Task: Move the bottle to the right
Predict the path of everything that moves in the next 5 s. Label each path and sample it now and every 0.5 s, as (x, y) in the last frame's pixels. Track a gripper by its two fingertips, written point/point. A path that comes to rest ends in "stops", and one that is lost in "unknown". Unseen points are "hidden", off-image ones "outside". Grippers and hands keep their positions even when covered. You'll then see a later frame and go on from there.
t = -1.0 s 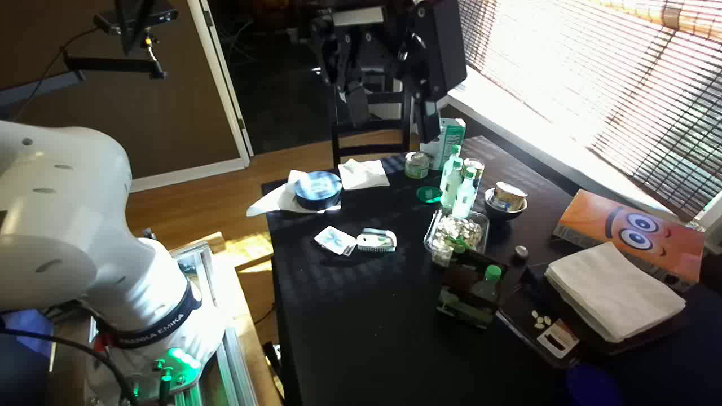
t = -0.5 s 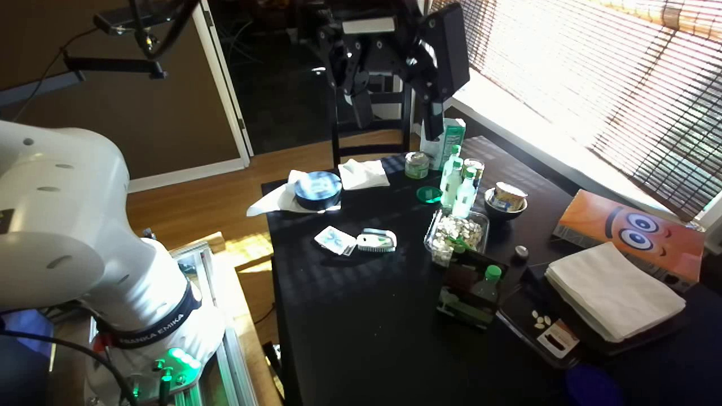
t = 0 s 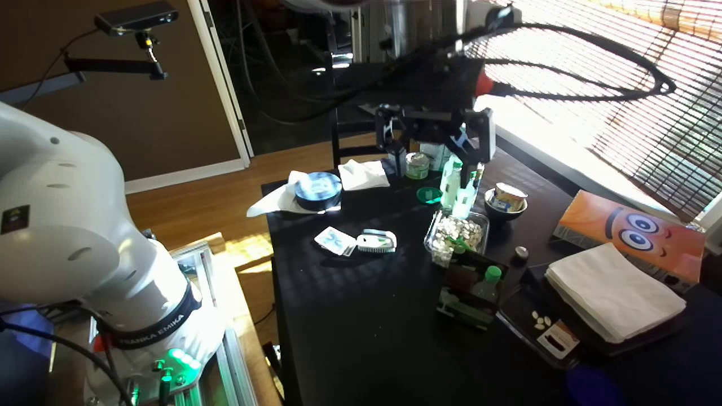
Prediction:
small clear bottle with green cap: (483, 295) (483, 295) (483, 295) (483, 295) (483, 295) (486, 296) (500, 299) (512, 287) (545, 254) (547, 212) (503, 187)
dark cardboard bottle carrier: (470, 292) (470, 292) (470, 292) (470, 292) (470, 292) (473, 293) (483, 298) (484, 302) (486, 317) stops
gripper: (465, 184)/(407, 174) (478, 266)/(429, 242) (490, 271)/(442, 246) (501, 266)/(455, 251) (517, 284)/(470, 271) (517, 293)/(482, 281) (514, 294)/(499, 288) (528, 283)/(512, 276) (570, 246)/(550, 239) (573, 197)/(553, 191) (511, 176)/(496, 172)

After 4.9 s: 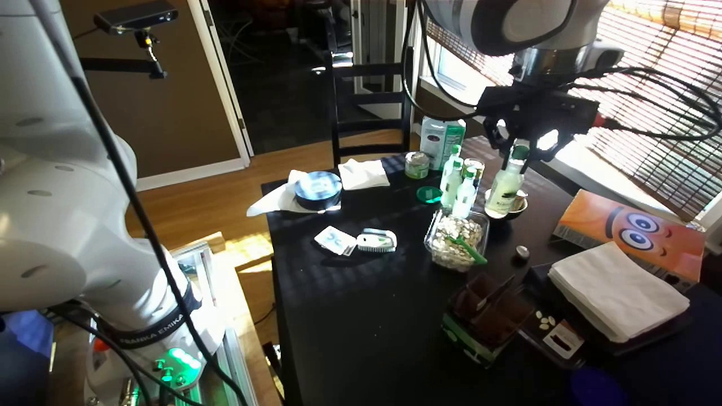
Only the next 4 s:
small clear bottle with green cap: (507, 185) (495, 191) (502, 184) (522, 197) (528, 208) (524, 218) (533, 216) (526, 218) (523, 220)
gripper: (522, 173)/(507, 169) (511, 181)/(496, 176) (514, 172)/(500, 170) (536, 186)/(523, 185) (542, 195)/(529, 193) (534, 211)/(522, 208) (547, 205)/(535, 201) (536, 211)/(525, 207) (550, 207)/(526, 198)

